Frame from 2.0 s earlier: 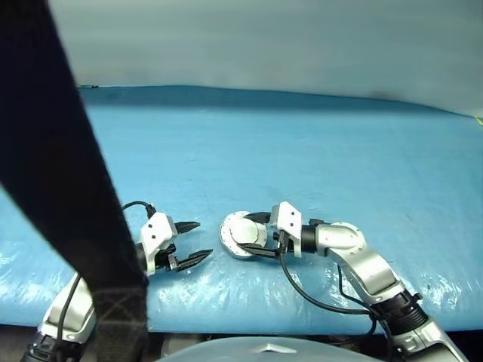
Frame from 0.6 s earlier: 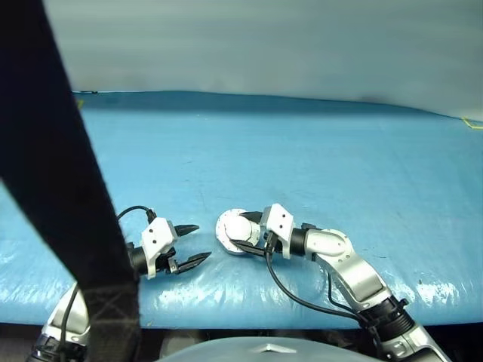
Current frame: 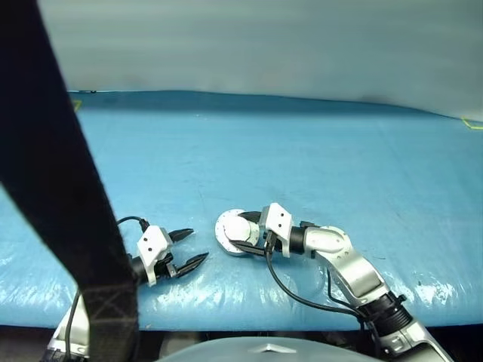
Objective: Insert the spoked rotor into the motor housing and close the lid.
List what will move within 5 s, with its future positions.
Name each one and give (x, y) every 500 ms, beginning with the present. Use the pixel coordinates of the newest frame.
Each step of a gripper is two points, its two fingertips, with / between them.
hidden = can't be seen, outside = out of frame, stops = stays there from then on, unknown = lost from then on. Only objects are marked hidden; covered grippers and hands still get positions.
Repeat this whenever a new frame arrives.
round silver motor lid: (237, 231) (237, 231) (239, 232) (241, 232) (242, 233) (243, 233) (243, 233) (242, 232) (240, 226) (237, 221) (235, 217)
round silver motor housing: (237, 235) (237, 235) (239, 236) (241, 237) (242, 238) (243, 238) (243, 238) (242, 236) (240, 231) (237, 225) (236, 222)
left gripper: (193, 230)/(208, 253) (211, 211)/(218, 225) (217, 215)/(222, 224) (223, 218)/(226, 224) (228, 221)/(230, 223) (228, 219)/(230, 222) (228, 220)/(229, 222) (227, 221)/(228, 223) (224, 222)/(226, 224) (221, 222)/(223, 225) (213, 212)/(215, 214)
right gripper: (238, 215)/(229, 241) (237, 215)/(229, 241) (240, 213)/(230, 241) (242, 212)/(231, 242) (247, 208)/(233, 238) (258, 210)/(247, 224) (261, 229)/(258, 227) (252, 238)/(248, 234) (249, 235)/(246, 230) (247, 231)/(245, 226) (246, 224)/(244, 218)

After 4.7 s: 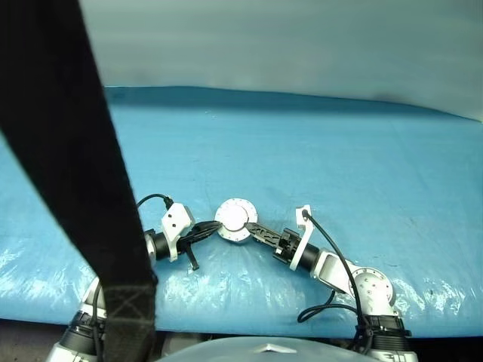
round silver motor lid: (235, 219) (235, 217) (234, 215) (230, 206) (225, 191) (223, 188) (223, 192) (220, 194) (220, 198) (214, 195) (193, 178)
round silver motor housing: (236, 223) (235, 221) (234, 219) (230, 210) (225, 195) (223, 192) (223, 195) (220, 198) (220, 201) (215, 198) (194, 182)
left gripper: (220, 222)/(223, 224) (208, 205)/(210, 207) (195, 188)/(197, 189) (193, 188)/(198, 191) (192, 193)/(201, 199) (198, 183)/(207, 188) (211, 193)/(219, 191) (220, 195)/(227, 189) (220, 197)/(224, 192) (212, 191)/(216, 186) (191, 173)/(192, 167)
right gripper: (246, 229)/(244, 224) (245, 221)/(244, 215) (245, 213)/(244, 205) (242, 203)/(241, 195) (239, 189)/(238, 180) (237, 185)/(235, 176) (236, 187)/(234, 178) (234, 188)/(232, 179) (233, 189)/(231, 183) (235, 179)/(230, 178) (233, 181)/(230, 178)

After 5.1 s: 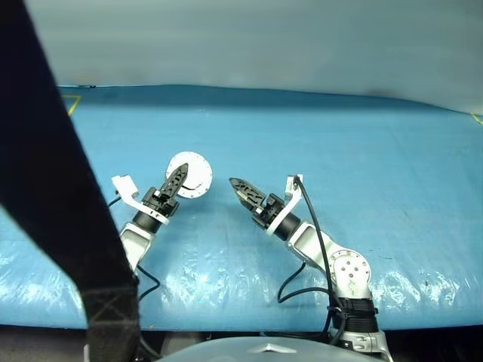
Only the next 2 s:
round silver motor lid: (189, 175) (155, 179) (153, 179) (149, 180) (145, 181)
round silver motor housing: (189, 179) (157, 183) (154, 183) (150, 183) (146, 185)
left gripper: (186, 169)/(187, 163) (157, 174)/(155, 167) (162, 171)/(170, 171) (167, 167)/(185, 176) (180, 175)/(205, 190)
right gripper: (232, 181)/(229, 178) (230, 183)/(226, 182) (239, 183)/(229, 185) (251, 180)/(234, 186) (266, 177)/(242, 186)

